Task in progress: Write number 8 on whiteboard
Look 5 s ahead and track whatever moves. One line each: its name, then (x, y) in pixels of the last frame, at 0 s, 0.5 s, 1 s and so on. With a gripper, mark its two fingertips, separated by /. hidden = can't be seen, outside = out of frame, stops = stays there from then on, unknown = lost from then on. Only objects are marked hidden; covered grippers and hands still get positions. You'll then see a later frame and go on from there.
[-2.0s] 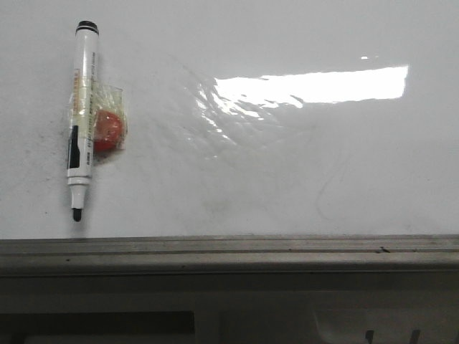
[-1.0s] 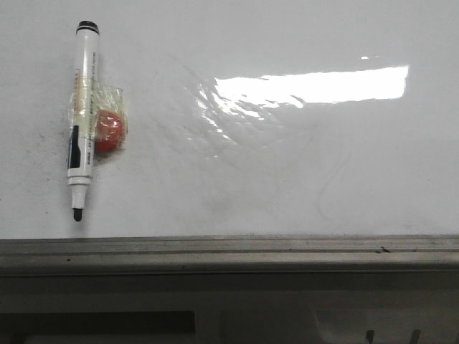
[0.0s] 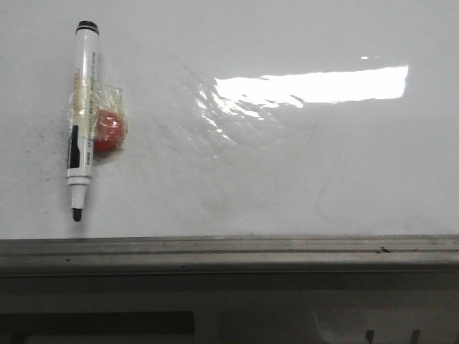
white marker with taped red magnet: (88, 120) (88, 120) (88, 120) (88, 120) (88, 120) (88, 120) (88, 120) (88, 120) (99, 120) (152, 113) (176, 115)
left gripper: outside outside outside outside outside outside (44, 118)/(27, 113) (97, 146)/(71, 139) (109, 159)/(86, 148) (143, 177)/(120, 153) (159, 190)/(137, 158)
right gripper: outside outside outside outside outside outside outside outside outside (435, 42)/(458, 50) (223, 47)/(284, 59)

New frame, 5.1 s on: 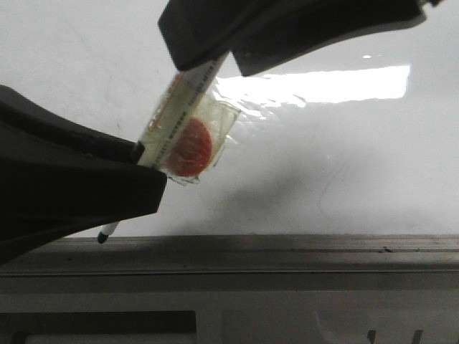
white marker with taped red magnet: (179, 116) (179, 122) (187, 87) (221, 14) (257, 27) (273, 41) (261, 20) (218, 26) (184, 72) (167, 61) (132, 79)
left gripper: (161, 193)/(139, 159) (167, 205)/(142, 159) (34, 53)/(11, 49) outside outside outside outside outside (165, 103)/(135, 78) (160, 119)/(134, 100) (134, 129)/(96, 97)
right gripper: (171, 49)/(240, 62) (161, 75)/(206, 81) (176, 37)/(221, 47) outside outside (277, 0)/(305, 6) outside outside (168, 11)/(214, 13) (151, 0)/(199, 4) (130, 0)/(196, 8)

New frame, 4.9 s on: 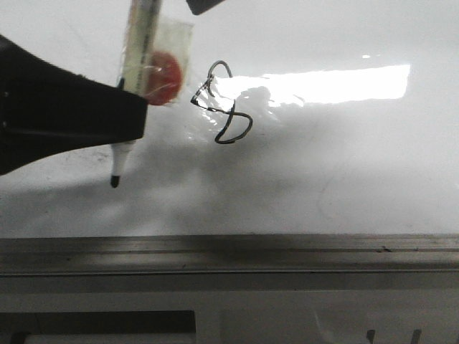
white marker with taped red magnet: (144, 63) (95, 127) stops
left gripper: (144, 118)/(119, 102) (105, 160)/(26, 78) (107, 157)/(27, 76) outside outside outside outside outside outside outside outside
right gripper: (133, 0)/(193, 4) (121, 0)/(207, 20) (123, 1)/(209, 24) outside outside outside outside outside outside outside outside

